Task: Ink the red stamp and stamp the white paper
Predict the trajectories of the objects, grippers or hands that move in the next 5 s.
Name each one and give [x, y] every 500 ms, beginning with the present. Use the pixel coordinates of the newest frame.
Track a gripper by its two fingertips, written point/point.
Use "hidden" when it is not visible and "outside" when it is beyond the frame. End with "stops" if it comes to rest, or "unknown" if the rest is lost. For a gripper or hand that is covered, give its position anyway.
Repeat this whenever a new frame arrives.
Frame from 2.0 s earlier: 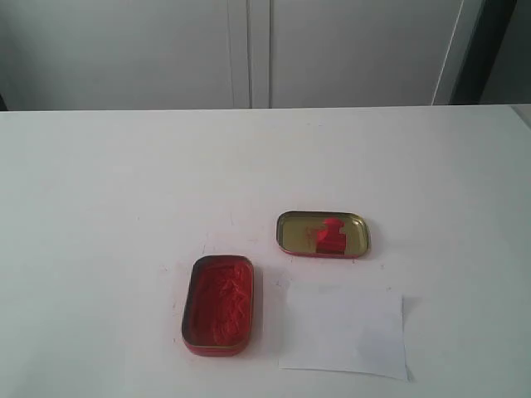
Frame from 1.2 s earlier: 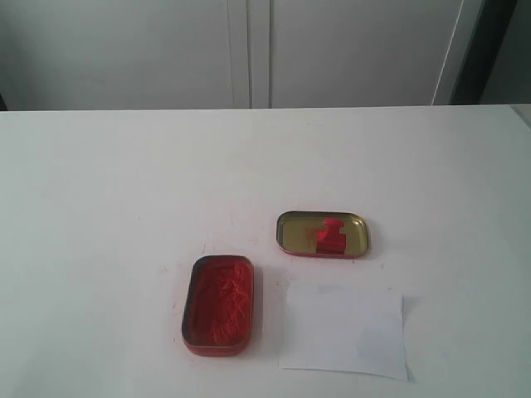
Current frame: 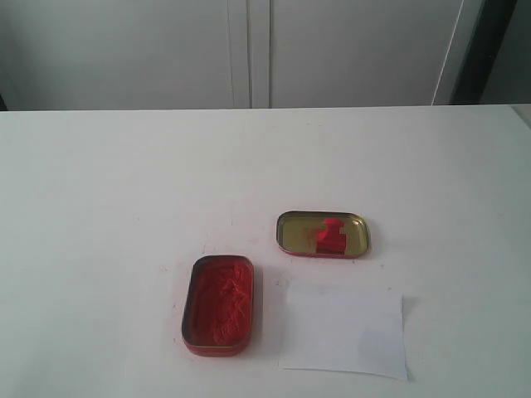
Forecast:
robot's right gripper: outside outside outside [526, 125]/[526, 125] [495, 147]/[495, 147] [467, 167]/[467, 167] [375, 194]/[375, 194] [334, 203]/[334, 203] [331, 221]/[332, 212] [333, 232]/[333, 213] [331, 247]/[332, 229]

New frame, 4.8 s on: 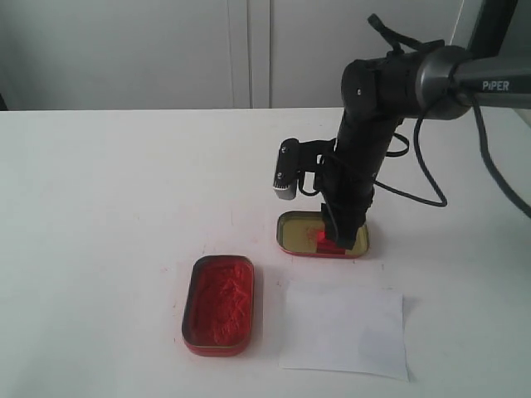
red stamp: [331, 237] [331, 237] [331, 237] [314, 228] [297, 218] [275, 217] [232, 249] [216, 268] [219, 272] [218, 273] [216, 277]
robot's right gripper: [331, 241]/[332, 223] [329, 245]/[330, 228] [330, 243]/[330, 235] [333, 227]/[333, 218] [322, 197]/[325, 189] [271, 222]/[275, 212] [216, 266]/[221, 255] [213, 283]/[218, 272] [220, 282]/[225, 272] [216, 287]/[221, 277] [217, 295]/[222, 286]

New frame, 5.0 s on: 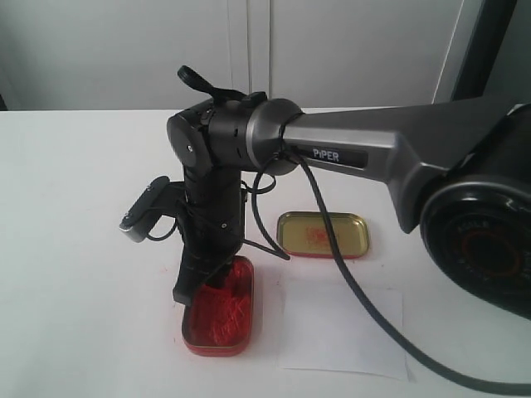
red stamp: [216, 277] [217, 268] [217, 260] [217, 260] [217, 259] [217, 257] [216, 255] [217, 257] [280, 252] [341, 276] [358, 308]
red ink paste tin: [218, 305] [219, 298] [219, 291] [219, 291] [219, 290] [218, 288] [218, 292] [217, 298] stops
robot's right gripper: [217, 295]/[222, 286] [218, 289]/[223, 280] [216, 264]/[220, 255] [215, 264]/[220, 254] [215, 264]/[220, 254] [214, 259]/[219, 250] [214, 259]/[219, 250] [219, 263]/[224, 253] [274, 255]/[281, 248] [340, 276]/[348, 269] [353, 314]/[362, 307]

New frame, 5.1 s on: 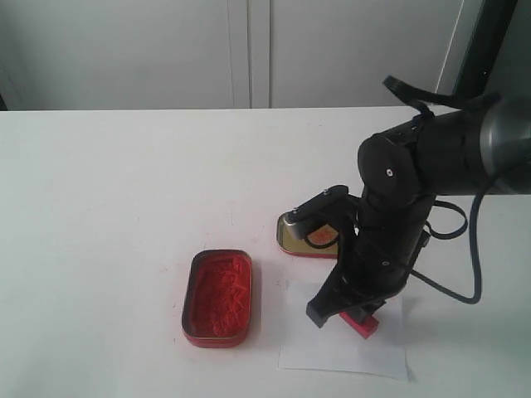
red stamp: [359, 314] [345, 313] [340, 315] [339, 316] [339, 316] [339, 316] [340, 314] [342, 302] [344, 294] [341, 287] [314, 247]
robot's right gripper: [355, 317]/[363, 311] [334, 315]/[342, 308] [336, 322]/[344, 315] [339, 331]/[347, 324] [337, 332]/[345, 325] [335, 332]/[343, 325] [333, 325]/[341, 319] [329, 305]/[338, 299] [336, 290]/[344, 284] [332, 286]/[341, 279] [303, 245]/[312, 240]

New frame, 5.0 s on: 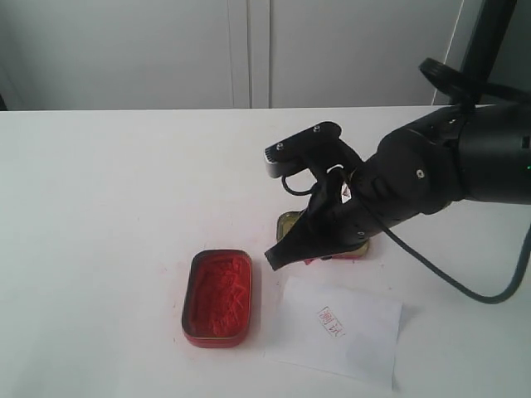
red stamp: [314, 247] [278, 163] [257, 138] [238, 145] [233, 163] [224, 196] [222, 216] [220, 227] [220, 229] [226, 230] [231, 231]
robot's right gripper: [303, 245]/[312, 240] [269, 161]/[278, 157] [250, 137]/[260, 133] [234, 147]/[243, 145] [225, 163]/[234, 164] [218, 196]/[225, 199] [213, 218]/[220, 222] [205, 217]/[227, 228] [209, 219]/[232, 229] [218, 217]/[242, 225] [244, 190]/[253, 192]

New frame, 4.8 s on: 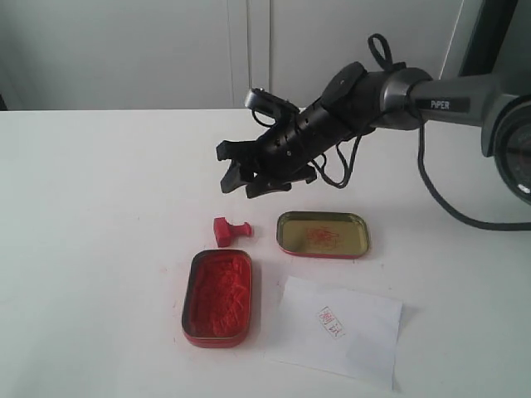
robot's right gripper: [222, 189]/[246, 194] [263, 190]/[263, 190] [278, 194]/[278, 194] [325, 189]/[326, 189] [370, 180]/[370, 180] [443, 160]/[443, 160] [501, 203]/[501, 203] outside outside outside outside

